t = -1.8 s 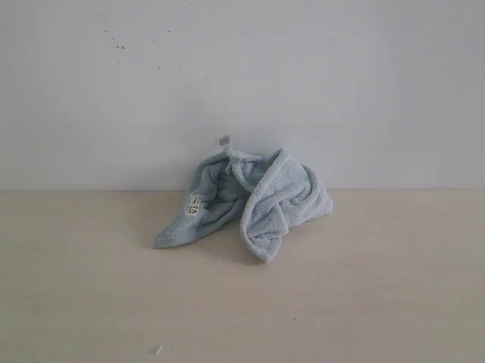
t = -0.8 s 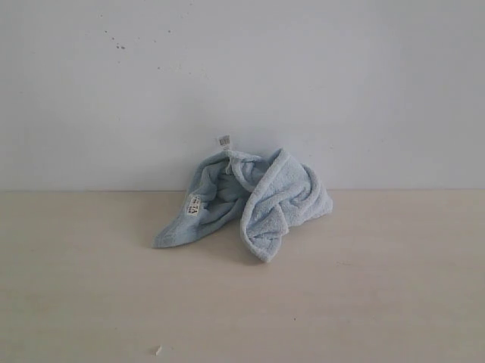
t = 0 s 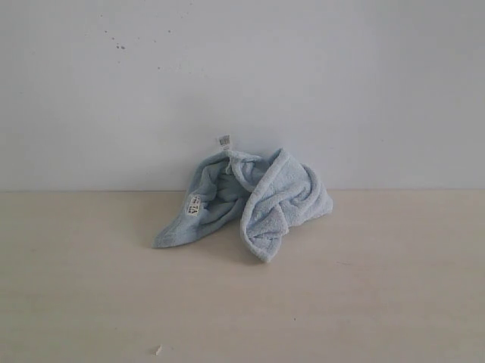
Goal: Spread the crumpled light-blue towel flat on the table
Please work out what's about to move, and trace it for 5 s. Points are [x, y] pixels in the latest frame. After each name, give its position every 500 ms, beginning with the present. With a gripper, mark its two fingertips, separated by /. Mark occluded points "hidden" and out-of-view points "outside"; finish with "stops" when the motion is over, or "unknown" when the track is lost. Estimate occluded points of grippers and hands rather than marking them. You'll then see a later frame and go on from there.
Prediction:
light-blue towel: [249, 203] [249, 203] [249, 203] [249, 203] [249, 203] [249, 204] [252, 209] [285, 227] [340, 258] [365, 278] [360, 285]
right gripper: outside [386, 216]/[381, 200] [316, 244]/[306, 232] [264, 261]/[254, 249] [250, 268]/[245, 254] [256, 283]/[252, 273] [282, 290]/[278, 280] [373, 269]/[369, 246] [427, 236]/[421, 200] outside outside

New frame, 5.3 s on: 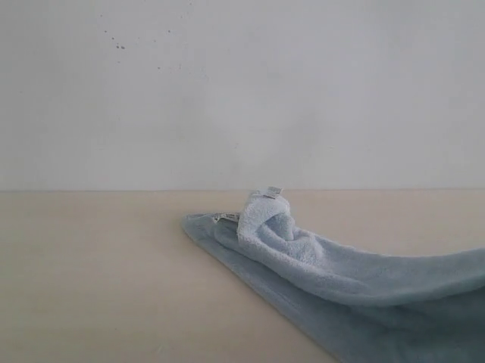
light-blue towel: [360, 291] [350, 294] [344, 295] [343, 295] [343, 295] [343, 295] [342, 293] [341, 292] [347, 297] [361, 311] [360, 312]
left gripper: outside outside outside outside outside [186, 201]/[183, 197] [225, 200]/[221, 196] [264, 199]/[258, 195] [312, 240]/[311, 234] [374, 342]/[384, 333] [309, 306]/[314, 277]

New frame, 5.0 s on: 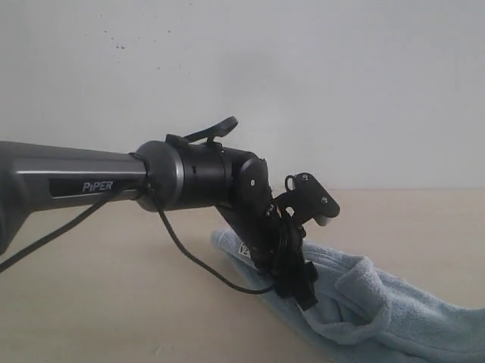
light-blue towel: [360, 312] [360, 312] [360, 312] [360, 311] [360, 312] [360, 316] [360, 318] [360, 318] [360, 318] [360, 318] [347, 308]
left gripper: [309, 306]/[314, 277] [334, 308]/[335, 280] [356, 305]/[358, 282] [363, 311]/[362, 297] [358, 323]/[354, 309] [350, 337]/[350, 309] [363, 351]/[367, 325] [382, 361]/[389, 343] [373, 361]/[381, 341] [366, 361]/[372, 352] [329, 320]/[334, 318]

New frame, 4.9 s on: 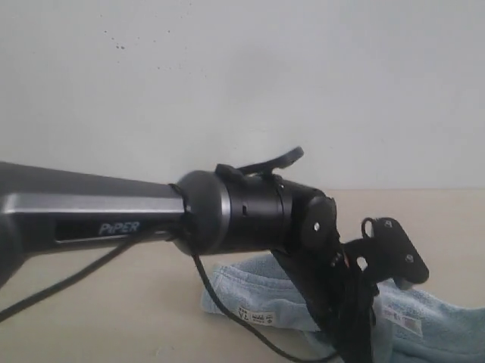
light-blue towel: [360, 319] [294, 264] [224, 246] [220, 310] [246, 337] [248, 321] [250, 306] [249, 302] stops
left gripper: [361, 361]/[365, 361] [202, 147]/[211, 137] [80, 51]/[89, 39] outside outside outside [45, 195]/[50, 184] [41, 236]/[46, 224] [36, 287]/[41, 273] [33, 317]/[39, 302] [32, 353]/[39, 338]
right gripper: outside outside outside outside outside outside [415, 191]/[409, 181] [430, 236]/[424, 224] [450, 292]/[442, 277] [464, 306]/[455, 287] [455, 296]/[448, 276]

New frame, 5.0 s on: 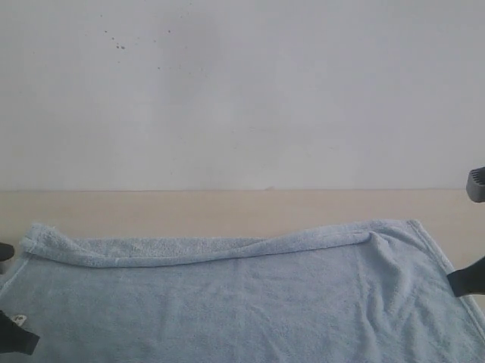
light-blue towel: [246, 302] [245, 303] [258, 314] stops
left gripper: [32, 353]/[39, 338] [30, 361]/[36, 350] outside [0, 333]/[3, 321] [13, 345]/[20, 329] [24, 338]/[33, 322] [33, 348]/[41, 332] [42, 350]/[49, 334] [44, 340]/[52, 324] [45, 301]/[52, 287] [47, 263]/[52, 249]
right gripper: [455, 296]/[448, 276] [452, 289]/[445, 269] [436, 291]/[430, 271] [360, 312]/[352, 295] [306, 354]/[298, 347] [301, 361]/[292, 361] [300, 361]/[292, 361] [300, 361]/[292, 361] [298, 361]/[290, 360] [289, 350]/[280, 345] [279, 339]/[271, 329]

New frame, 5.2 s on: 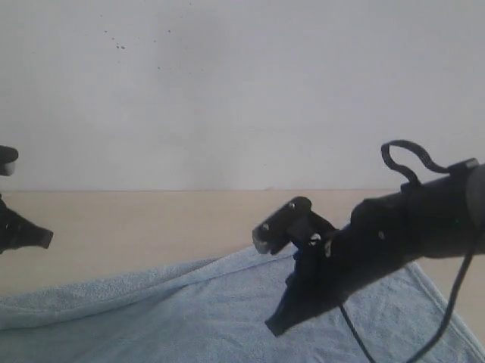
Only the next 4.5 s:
left gripper: [47, 247]/[52, 234] [17, 290]/[23, 275] [1, 293]/[4, 276] [0, 309]/[1, 291] [0, 318]/[3, 297] [1, 316]/[6, 293] [4, 313]/[8, 290] [8, 309]/[11, 285] [11, 306]/[14, 281] outside
right gripper: [275, 335]/[267, 323] [241, 287]/[234, 278] [238, 295]/[229, 277] [236, 304]/[225, 280] [223, 294]/[216, 266] [220, 294]/[213, 266] [225, 309]/[213, 287] [214, 283]/[212, 248] [205, 244]/[205, 212] [238, 239]/[233, 216]

